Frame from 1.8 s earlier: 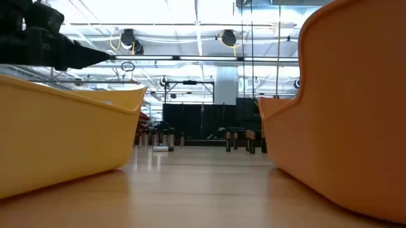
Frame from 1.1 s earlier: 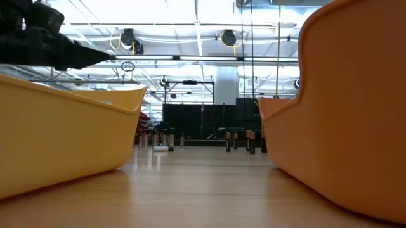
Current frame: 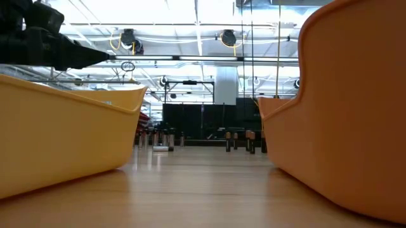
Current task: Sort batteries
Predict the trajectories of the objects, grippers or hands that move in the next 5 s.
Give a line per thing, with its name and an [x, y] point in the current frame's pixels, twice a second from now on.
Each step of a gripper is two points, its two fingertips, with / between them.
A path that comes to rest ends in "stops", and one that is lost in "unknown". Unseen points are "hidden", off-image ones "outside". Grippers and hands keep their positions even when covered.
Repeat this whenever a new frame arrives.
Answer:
robot's left gripper: [109, 58]/[106, 57] [109, 42]/[107, 37] [106, 33]/[102, 26] [109, 45]/[109, 39] [113, 49]/[112, 43] [127, 55]/[128, 51] [134, 60]/[135, 55] [127, 92]/[130, 88] [121, 115]/[125, 115] [123, 125]/[126, 125] [128, 135]/[131, 136]
robot's right gripper: [313, 66]/[313, 66] [313, 65]/[313, 65] [314, 68]/[314, 68] [311, 56]/[311, 57] [302, 66]/[302, 66] [285, 59]/[285, 59] [262, 64]/[262, 64] [265, 65]/[266, 67] [270, 66]/[271, 69] stops

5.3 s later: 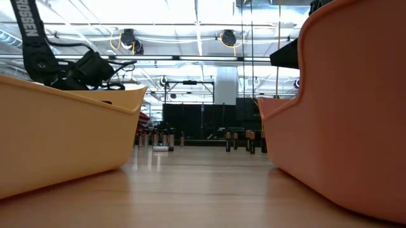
silver and black battery: hidden hidden hidden [127, 82] [121, 61] [112, 26] [82, 28] [25, 8] hidden hidden hidden
robot's left gripper: [132, 140]/[135, 141] [134, 143]/[135, 143] [131, 125]/[132, 125] [131, 97]/[132, 97] [123, 70]/[122, 68] [116, 36]/[114, 33] [82, 34]/[75, 31] [31, 16]/[18, 10] [31, 99]/[18, 97] [50, 116]/[39, 114] [64, 120]/[38, 116]
robot's right gripper: [270, 65]/[271, 68] [270, 66]/[271, 69] [267, 76]/[269, 79] [265, 83]/[267, 85] [266, 83]/[267, 85] [266, 78]/[267, 81] [271, 79]/[273, 82] stops

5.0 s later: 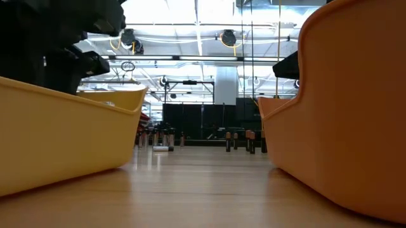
yellow plastic bin: [62, 132] [58, 127] [54, 123] [51, 118] stops
robot's left gripper: [64, 120]/[38, 116] [59, 137]/[41, 140] [60, 107]/[44, 106] [110, 82]/[105, 83] [136, 89]/[134, 89] [124, 104]/[121, 104] [105, 101]/[105, 100] [108, 103]/[108, 101] [113, 112]/[114, 110] [114, 121]/[113, 120] [117, 119]/[116, 118]
robot's right gripper: [273, 77]/[275, 80] [273, 78]/[275, 81] [274, 77]/[275, 81] [250, 67]/[253, 71] [244, 66]/[247, 70] [254, 66]/[256, 70] [247, 58]/[249, 62] [239, 64]/[241, 68] [242, 76]/[244, 79] [241, 70]/[243, 73] [244, 78]/[246, 80]

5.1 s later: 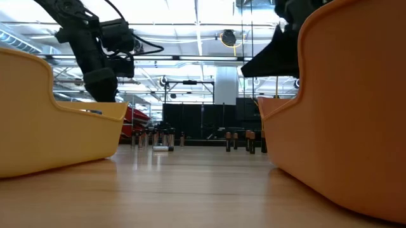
silver and black battery: [133, 140] [133, 140] [133, 140] [133, 140] [133, 140] [133, 140] [133, 140] [133, 140] [130, 138] [119, 112] [96, 79]
robot's left gripper: [117, 119]/[117, 118] [111, 121]/[112, 120] [110, 121]/[112, 118] [110, 120]/[112, 117] [113, 121]/[114, 121] [113, 125]/[114, 124] [127, 136]/[128, 136] [134, 141]/[135, 142] [132, 141]/[133, 142] [126, 109]/[126, 109] [94, 79]/[93, 78]
robot's right gripper: [240, 79]/[242, 81] [233, 62]/[235, 66] [231, 67]/[232, 70] [230, 67]/[232, 70] [233, 64]/[235, 68] [234, 65]/[235, 69] [234, 65]/[235, 69] [234, 65]/[235, 69] [234, 66]/[236, 70] [233, 76]/[235, 79] [231, 79]/[233, 82]

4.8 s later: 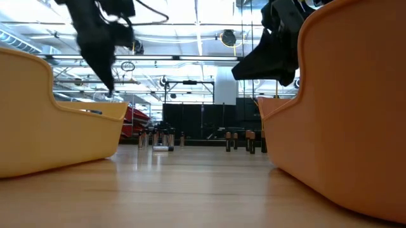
silver and black battery: [110, 87] [76, 71] [54, 68] hidden hidden hidden hidden hidden hidden hidden hidden
robot's left gripper: [110, 88]/[110, 87] [76, 70]/[74, 69] [59, 65]/[56, 63] [33, 104]/[20, 101] [72, 77]/[56, 70] [132, 48]/[126, 44] [166, 29]/[162, 24] [171, 29]/[168, 24] [171, 28]/[167, 22] [176, 11]/[173, 4] [176, 22]/[175, 15]
robot's right gripper: [232, 80]/[234, 83] [231, 77]/[233, 82] [229, 81]/[231, 86] [229, 79]/[231, 83] [230, 81]/[232, 85] [251, 83]/[253, 86] [276, 120]/[282, 121] [276, 134]/[281, 132] [277, 145]/[283, 144] [276, 143]/[277, 143] [276, 141]/[277, 141]

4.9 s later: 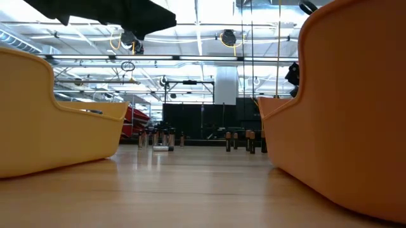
copper and black battery: [264, 142] [264, 142] [264, 142] [264, 142] [264, 142] [264, 142] [264, 142] [267, 123] [271, 94] hidden hidden
robot's left gripper: [176, 22]/[175, 16] [175, 27]/[173, 20] [173, 32]/[170, 24] [174, 23]/[170, 14] [173, 23]/[169, 15] [172, 29]/[168, 21] [170, 33]/[166, 25] [170, 34]/[166, 26] [168, 38]/[164, 32] [169, 38]/[165, 30] [167, 42]/[163, 34]
robot's right gripper: [275, 143]/[276, 143] [263, 97]/[263, 98] [302, 92]/[300, 100] [275, 78]/[277, 84] [257, 114]/[261, 114] [262, 130]/[266, 130] [255, 145]/[259, 144] [262, 151]/[263, 151] [297, 79]/[295, 82] [360, 96]/[356, 100] [367, 109]/[362, 113]

